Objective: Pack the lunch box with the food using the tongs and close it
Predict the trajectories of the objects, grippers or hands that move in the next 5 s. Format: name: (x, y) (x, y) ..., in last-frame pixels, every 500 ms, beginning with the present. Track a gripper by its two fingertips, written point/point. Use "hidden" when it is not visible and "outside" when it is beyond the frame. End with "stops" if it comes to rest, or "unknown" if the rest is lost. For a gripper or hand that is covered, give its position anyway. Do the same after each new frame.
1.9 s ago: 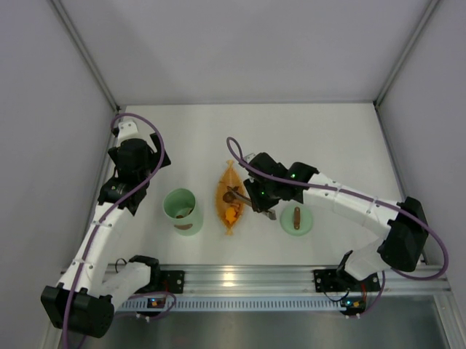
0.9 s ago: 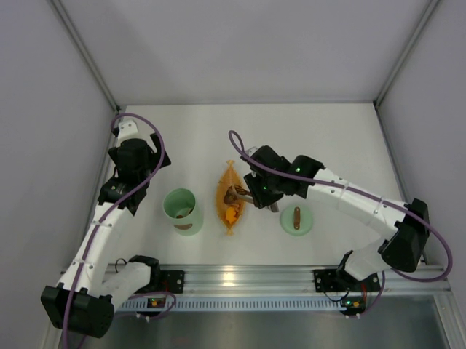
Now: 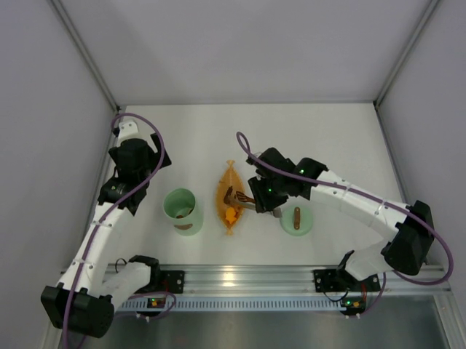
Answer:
metal tongs: (256, 205) (254, 204) (251, 203) (246, 202) (243, 199) (241, 197) (242, 195) (243, 192) (243, 188) (239, 178) (224, 182)
dark brown food piece: (229, 195) (227, 194) (225, 192) (223, 190) (222, 189) (224, 192) (226, 191) (228, 191) (228, 189) (221, 178) (200, 182)
right gripper: (258, 212)/(262, 203) (256, 212)/(260, 202) (253, 211)/(257, 201) (250, 210)/(254, 200) (245, 207)/(250, 198) (243, 204)/(248, 196) (244, 201)/(249, 194) (245, 198)/(249, 191) (245, 194)/(248, 186) (243, 184)/(246, 177) (230, 189)/(233, 181)

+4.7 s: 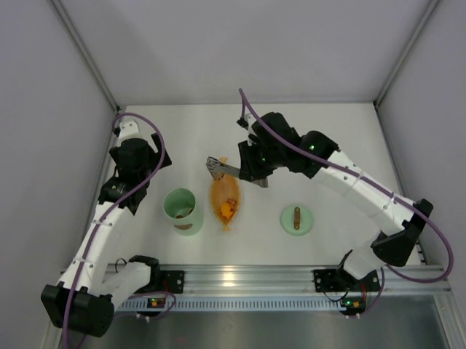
metal tongs: (237, 173) (215, 189) (211, 201) (210, 201) (210, 201) (244, 193) (249, 206) (248, 210) stops
dark brown food piece: (217, 172) (188, 188) (186, 202) (186, 204) (184, 211) stops
right gripper: (242, 180)/(245, 172) (222, 196)/(224, 187) (217, 208)/(220, 198) (215, 209)/(218, 198) (215, 209)/(218, 198) (250, 204)/(255, 192) (253, 215)/(257, 203) (251, 218)/(256, 207) (250, 219)/(254, 208) stops

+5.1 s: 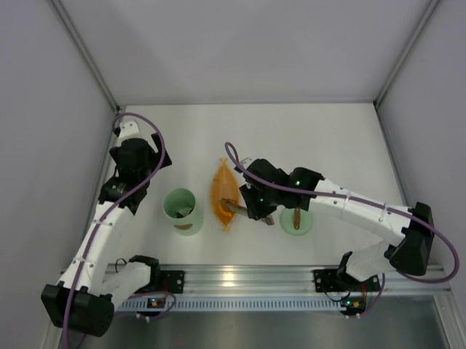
metal tongs: (248, 212) (246, 202) (245, 194) (242, 184) (237, 186) (228, 193) (218, 197) (224, 191) (242, 190) (253, 202) (250, 205)
bright orange food piece: (226, 208) (224, 199) (222, 189) (213, 179) (203, 182) (192, 192) (183, 202) (182, 212) stops
right gripper: (250, 218)/(253, 210) (248, 208)/(251, 200) (248, 201)/(252, 193) (246, 192)/(249, 183) (242, 193)/(245, 183) (233, 200)/(236, 190) (223, 203)/(225, 193) (229, 198)/(232, 187) (246, 198)/(251, 186) (255, 210)/(260, 198) (252, 213)/(257, 201)

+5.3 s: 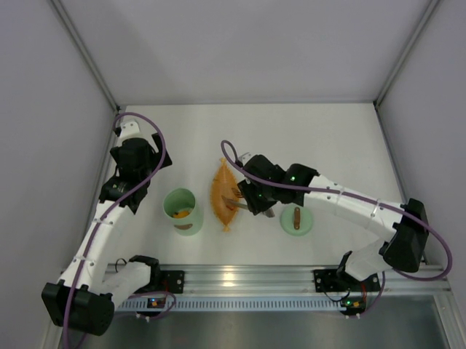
metal tongs: (248, 204) (247, 204) (245, 204) (243, 204) (242, 204) (241, 201) (237, 187) (224, 197) (215, 209) (218, 204) (283, 165)
reddish striped meat piece: (232, 204) (231, 204) (230, 204) (230, 203) (229, 202) (227, 197) (219, 174) (196, 185) (183, 201) (181, 214) hidden
right gripper: (252, 213)/(257, 201) (250, 215)/(256, 203) (249, 216)/(255, 204) (249, 217)/(254, 205) (248, 218)/(254, 206) (246, 215)/(252, 203) (243, 201)/(249, 188) (230, 208)/(235, 196) (221, 218)/(225, 205) (224, 215)/(229, 201) (284, 178)/(295, 169)

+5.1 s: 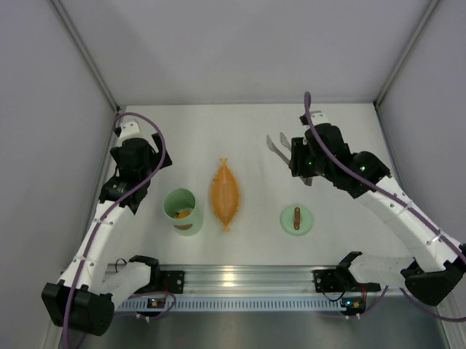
metal tongs: (293, 159) (312, 156) (307, 162) stops
green lid with brown handle: (297, 220) (297, 220) (297, 220) (297, 220) (297, 220) (297, 220) (297, 220) (297, 220) (295, 220) (249, 179) (196, 182)
left gripper: (137, 173)/(171, 163) (137, 173)/(171, 163) (137, 173)/(171, 163) (138, 172)/(172, 163) (138, 171)/(174, 164) (139, 170)/(175, 163) (139, 170)/(175, 163) (139, 170)/(175, 163) (138, 171)/(173, 163) (133, 172)/(168, 161) (122, 176)/(155, 159)
right gripper: (293, 173)/(304, 164) (304, 162)/(323, 163) (297, 160)/(326, 164) (303, 155)/(333, 162) (310, 164)/(338, 171) (298, 205)/(322, 208) (289, 218)/(310, 219) (289, 221)/(306, 222) (291, 220)/(300, 221) (250, 181)/(257, 178) (196, 187)/(203, 182)

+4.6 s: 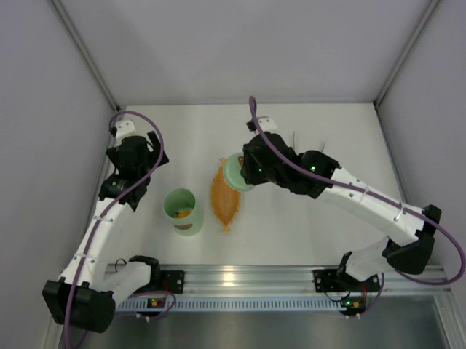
green lid with brown handle: (241, 172) (191, 183) (180, 193) (178, 200) (178, 201) (175, 201) (175, 201) (175, 202) (175, 202) hidden hidden
left gripper: (133, 172)/(167, 161) (121, 176)/(154, 158) (118, 180)/(146, 157) stops
right gripper: (242, 174)/(250, 171) (191, 188)/(198, 184) (179, 198)/(186, 195) (177, 207)/(184, 203) (176, 208)/(183, 205) (172, 210)/(179, 206) (170, 211)/(179, 206) (168, 213)/(186, 203) (164, 215)/(191, 198) (163, 213)/(195, 198) (162, 212)/(198, 197)

